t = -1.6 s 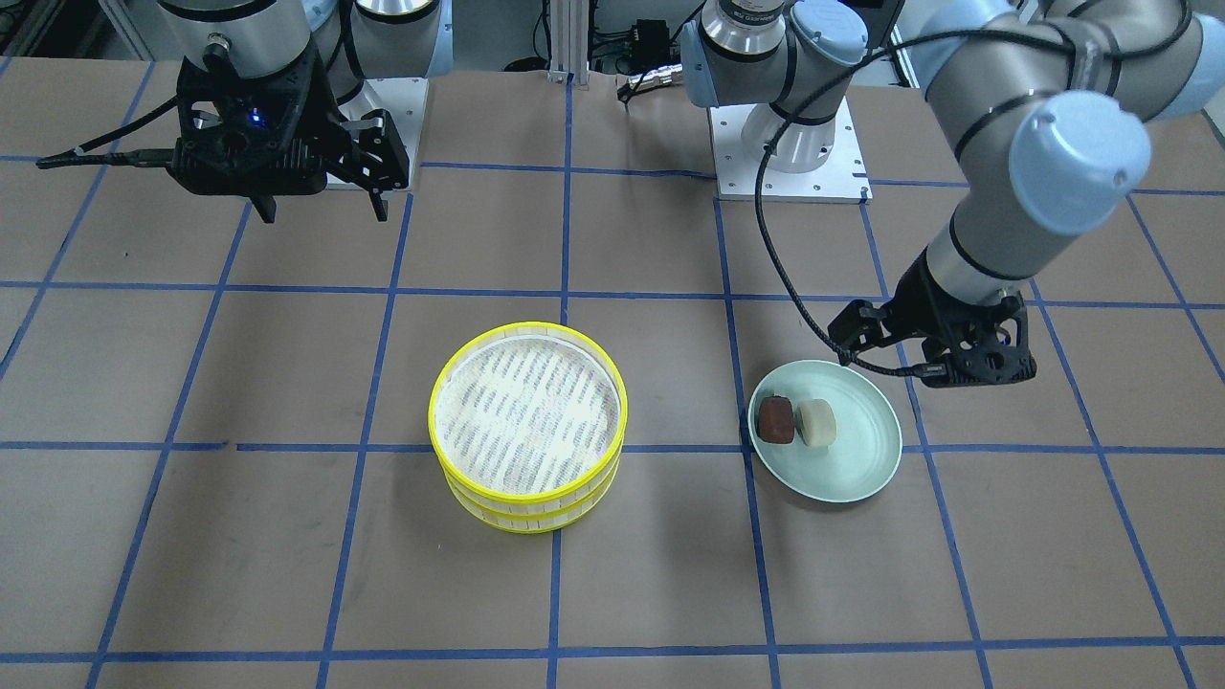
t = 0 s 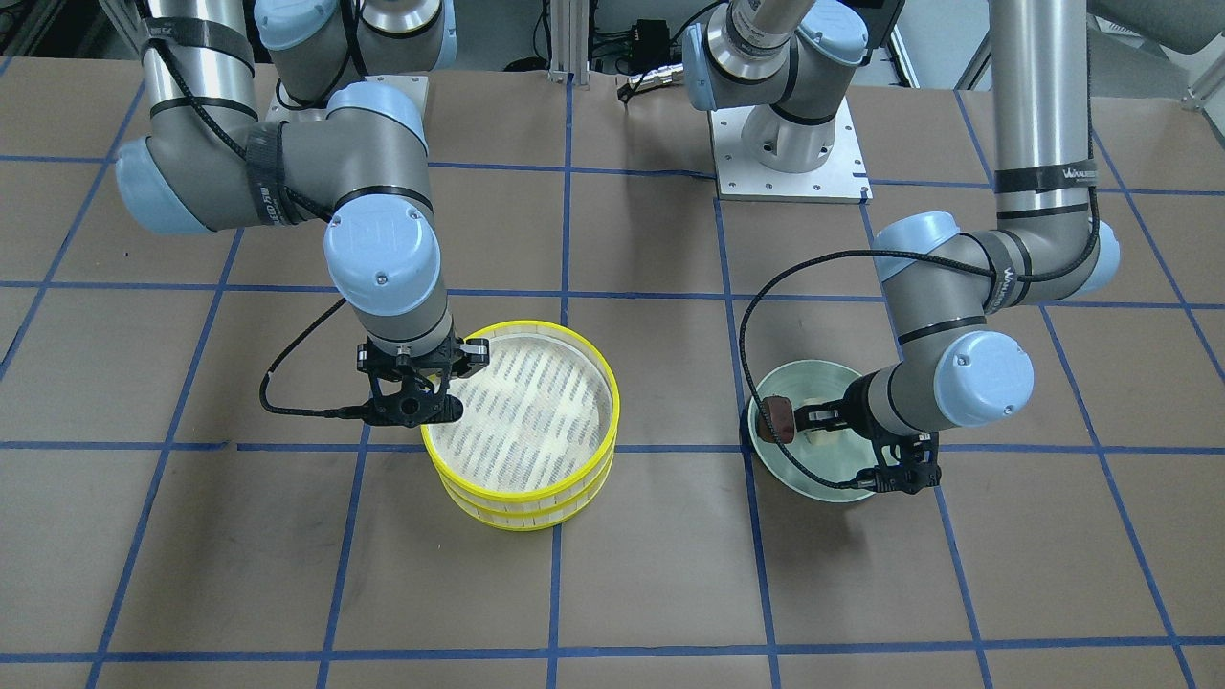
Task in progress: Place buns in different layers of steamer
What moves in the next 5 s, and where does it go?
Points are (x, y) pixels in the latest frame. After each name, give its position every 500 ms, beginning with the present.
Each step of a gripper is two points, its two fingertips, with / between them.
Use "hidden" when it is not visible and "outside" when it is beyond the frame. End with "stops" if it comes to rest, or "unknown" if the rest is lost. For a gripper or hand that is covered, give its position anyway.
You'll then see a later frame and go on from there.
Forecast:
yellow-rimmed steamer layer: (523, 417) (459, 350) (396, 284) (340, 246) (321, 233) (323, 233) (325, 235) (342, 246) (413, 290) (484, 333) (528, 365)
white bun: (817, 423) (833, 429) (849, 435) (762, 421) hidden hidden hidden hidden hidden hidden hidden
robot's left gripper: (852, 418)/(800, 424) (843, 424)/(813, 426) (850, 431)/(842, 431) (781, 420)/(772, 421) (618, 384)/(612, 385) (571, 371)/(547, 377) (588, 363)/(523, 380) (607, 371)/(538, 384) (754, 405)/(679, 406) (840, 407)/(771, 404) (823, 403)/(758, 400)
robot's right gripper: (446, 379)/(420, 380) (410, 356)/(402, 357) (301, 272)/(292, 271) (207, 229)/(198, 229) (203, 223)/(193, 223) (204, 221)/(194, 221) (206, 221)/(196, 221) (210, 227)/(201, 227) (261, 242)/(251, 242) (393, 323)/(385, 323) (431, 367)/(424, 367)

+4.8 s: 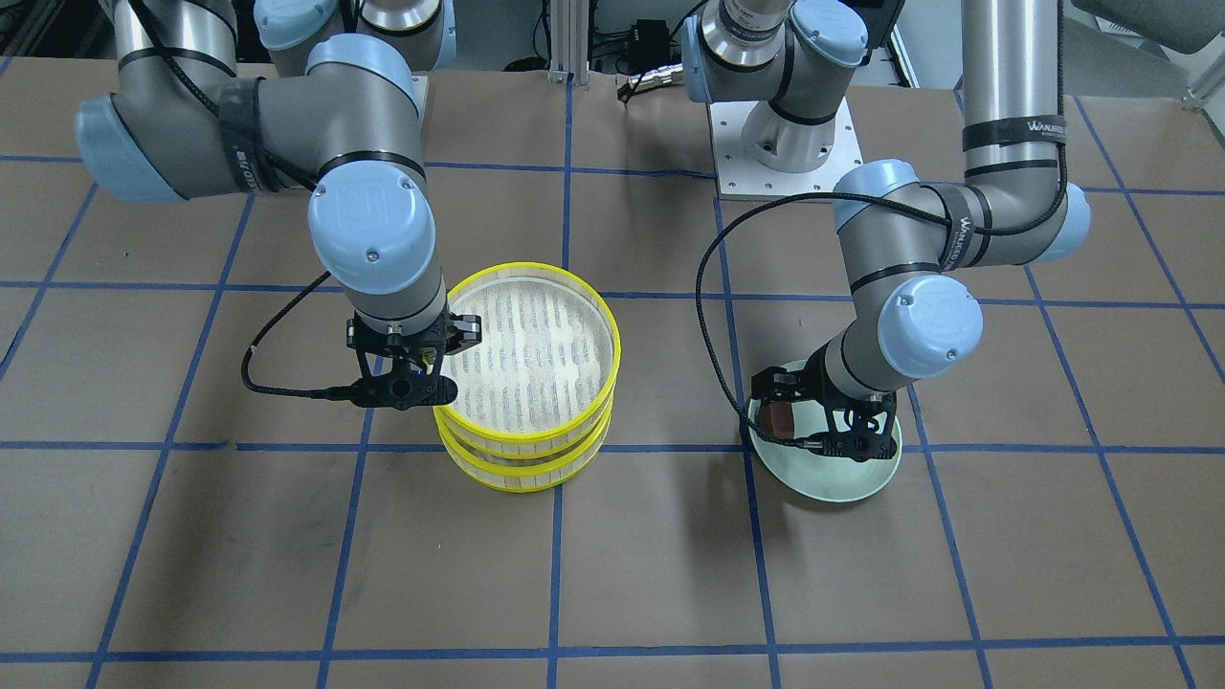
brown bun: (775, 419) (775, 419) (776, 420) (778, 423) (780, 426) (763, 413) (739, 394) (703, 376) (619, 360) (552, 349) (536, 351)
robot's left gripper: (831, 402)/(766, 399) (819, 411)/(755, 408) (817, 426)/(755, 423) (803, 416)/(750, 413) (783, 420)/(771, 420) (798, 429)/(791, 429) (792, 406)/(784, 406) (699, 362)/(692, 362) (605, 334)/(597, 335) (554, 343)/(542, 345) (576, 346)/(512, 347)
robot's right gripper: (427, 354)/(420, 355) (432, 380)/(425, 380) (432, 381)/(424, 381) (429, 378)/(422, 378) (432, 379)/(425, 380) (434, 378)/(422, 379) (439, 336)/(352, 340) (394, 262)/(289, 264) (358, 240)/(252, 238) (357, 229)/(253, 226) (357, 228)/(252, 225)

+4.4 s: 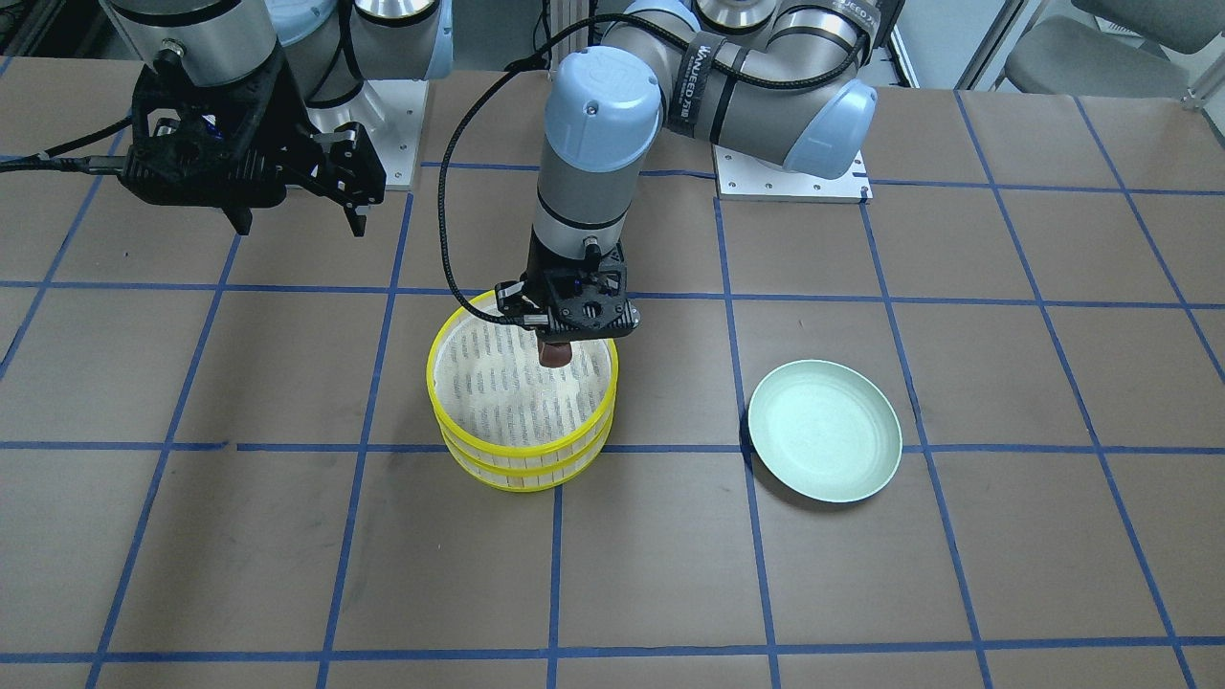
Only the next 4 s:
brown bun: (555, 348) (540, 351) (524, 353) (509, 356) stops
robot's left gripper: (557, 341)/(549, 342) (570, 346)/(515, 348) (612, 353)/(530, 346) (709, 345)/(621, 335) (841, 270)/(742, 271) (876, 208)/(774, 211) (883, 212)/(783, 215) (917, 245)/(822, 251) (933, 250)/(838, 255)

